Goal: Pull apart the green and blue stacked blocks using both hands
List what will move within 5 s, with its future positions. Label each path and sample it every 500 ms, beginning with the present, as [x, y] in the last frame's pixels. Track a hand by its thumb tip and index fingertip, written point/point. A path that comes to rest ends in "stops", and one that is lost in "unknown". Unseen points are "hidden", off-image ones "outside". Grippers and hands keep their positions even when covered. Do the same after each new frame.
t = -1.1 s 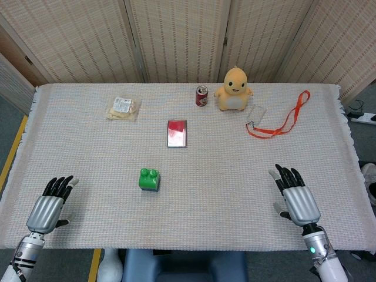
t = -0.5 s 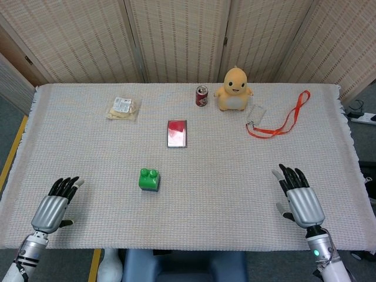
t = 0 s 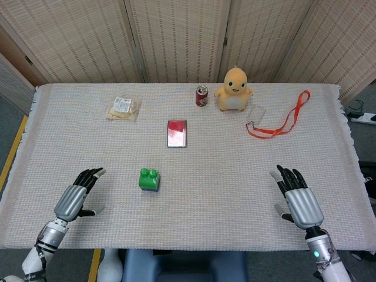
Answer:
green toy block: [149, 179] [149, 179] [149, 179] [149, 179] [149, 179] [143, 176] [143, 179] [141, 178] [142, 178] [147, 179] [149, 180]
blue toy block: [150, 182] [150, 182] [150, 182] [150, 182] [151, 182] [148, 177] [151, 180] [150, 179] [152, 179] [156, 181] [158, 182]
left robot hand: [105, 206]/[105, 170] [135, 193]/[130, 157] [146, 192]/[142, 156] [152, 192]/[148, 156] [153, 188]/[151, 163] [148, 186]/[145, 165] [149, 190]/[144, 168] [147, 188]/[141, 166] [149, 188]/[144, 166] [153, 190]/[148, 168] [155, 191]/[150, 168]
right robot hand: [276, 205]/[270, 172] [277, 203]/[272, 170] [277, 202]/[273, 169] [278, 201]/[274, 167] [279, 201]/[275, 167] [272, 203]/[267, 170] [238, 209]/[232, 176] [207, 202]/[203, 168] [183, 195]/[181, 162] [165, 195]/[163, 163] [156, 197]/[154, 165]

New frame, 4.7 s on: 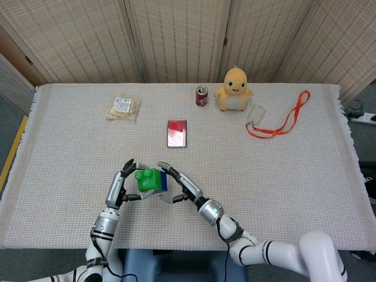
green toy block: [149, 180] [149, 181] [146, 180] [147, 179] [147, 179] [144, 173] [133, 170] [127, 178] [130, 184] [142, 181] [149, 180]
blue toy block: [157, 182] [159, 182] [158, 180] [159, 180] [159, 179] [163, 179] [169, 177] [192, 178] [206, 182] [204, 184] [204, 185]
left robot hand: [154, 190]/[149, 168] [156, 191]/[150, 168] [152, 189]/[147, 167] [153, 189]/[147, 167] [153, 189]/[147, 167] [150, 183]/[144, 161] [139, 180]/[133, 158] [132, 187]/[128, 166] [135, 193]/[132, 173] [136, 192]/[135, 165] [121, 194]/[121, 161]
right robot hand: [159, 196]/[157, 164] [154, 197]/[153, 165] [156, 194]/[152, 167] [156, 192]/[155, 167] [157, 192]/[156, 166] [162, 191]/[160, 167] [169, 188]/[165, 165] [195, 188]/[187, 167] [210, 192]/[202, 172] [213, 193]/[202, 167] [230, 193]/[218, 164]

